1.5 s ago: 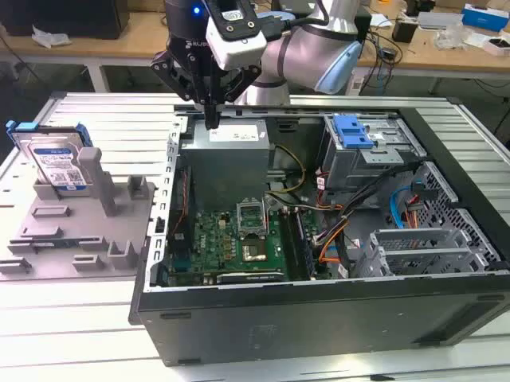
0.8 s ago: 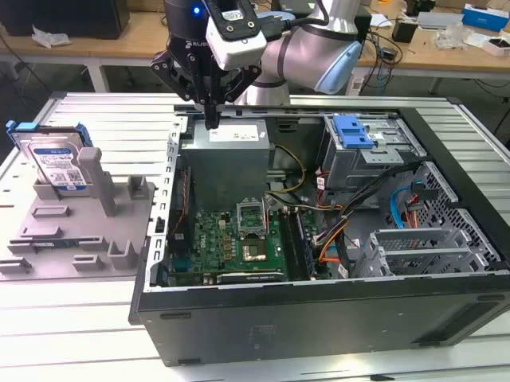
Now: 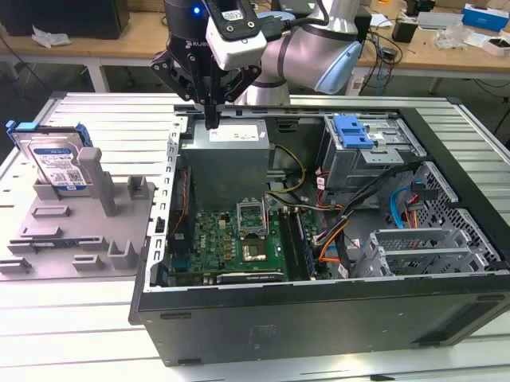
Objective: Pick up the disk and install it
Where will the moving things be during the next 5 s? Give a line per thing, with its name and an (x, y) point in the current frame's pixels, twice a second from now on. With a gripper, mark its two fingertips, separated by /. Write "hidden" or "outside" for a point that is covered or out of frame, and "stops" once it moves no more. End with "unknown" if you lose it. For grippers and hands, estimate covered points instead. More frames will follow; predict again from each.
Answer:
gripper: (210, 129)/(209, 129) (185, 128)/(185, 128) (171, 127)/(171, 127) (154, 126)/(153, 126) (140, 125)/(140, 125) (117, 123)/(117, 123) (101, 122)/(101, 122) (81, 120)/(80, 120) (65, 118)/(65, 118) (52, 117)/(52, 117) (39, 115)/(39, 115)

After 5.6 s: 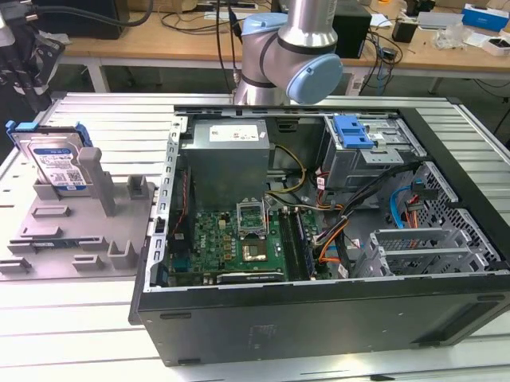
gripper: (39, 115)/(38, 115) (39, 115)/(38, 115) (39, 115)/(38, 115) (38, 116)/(38, 116) (38, 117)/(38, 117) (50, 116)/(26, 121) (52, 115)/(23, 123) (50, 114)/(23, 124) stops

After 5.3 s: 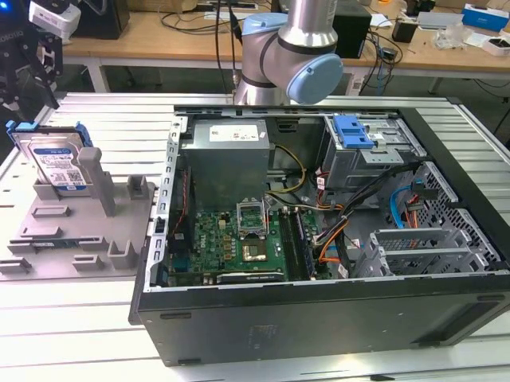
gripper: (47, 115)/(25, 129) (45, 117)/(26, 132) (45, 116)/(28, 131) (45, 115)/(28, 130) (47, 112)/(31, 127) (47, 111)/(33, 125) (47, 112)/(35, 127) (46, 112)/(35, 127) (32, 113)/(21, 128) (30, 116)/(19, 130) (27, 118)/(18, 133)

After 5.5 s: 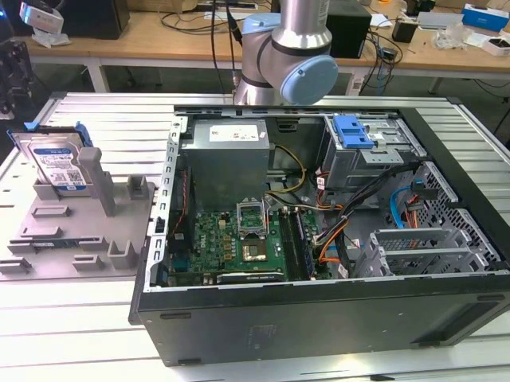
gripper: (25, 123)/(15, 138) (26, 123)/(15, 138) (26, 123)/(15, 138) (26, 123)/(15, 138) (27, 124)/(16, 139) (28, 126)/(16, 140) (29, 128)/(17, 143) (29, 130)/(18, 144) (30, 131)/(19, 146) stops

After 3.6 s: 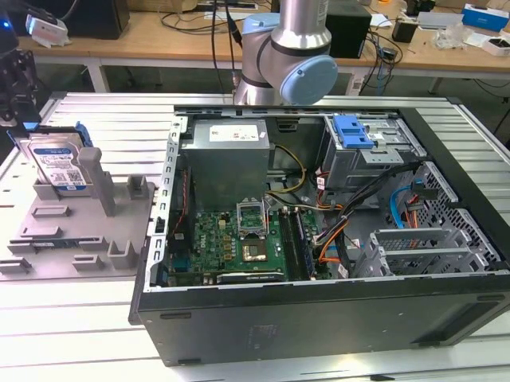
gripper: (29, 130)/(18, 145) (30, 131)/(19, 146) (31, 131)/(20, 146) (33, 134)/(22, 148) (33, 135)/(22, 150) (33, 136)/(22, 151) (34, 138)/(23, 152) (34, 139)/(24, 154) (35, 141)/(25, 155) stops

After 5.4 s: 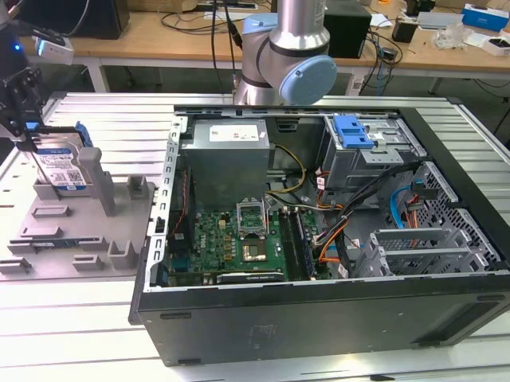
hard disk in blue caddy: (58, 160) (58, 160) (58, 160) (58, 160) (58, 161) (58, 160) (57, 157) (50, 143) (43, 128) (35, 111) (28, 94)
gripper: (37, 144)/(27, 158) (38, 144)/(27, 159) (37, 147)/(29, 158) (37, 147)/(29, 158) (37, 147)/(29, 158) (37, 148)/(30, 158) (35, 144)/(27, 154) (25, 127)/(17, 137) (17, 112)/(8, 122) (7, 95)/outside outside

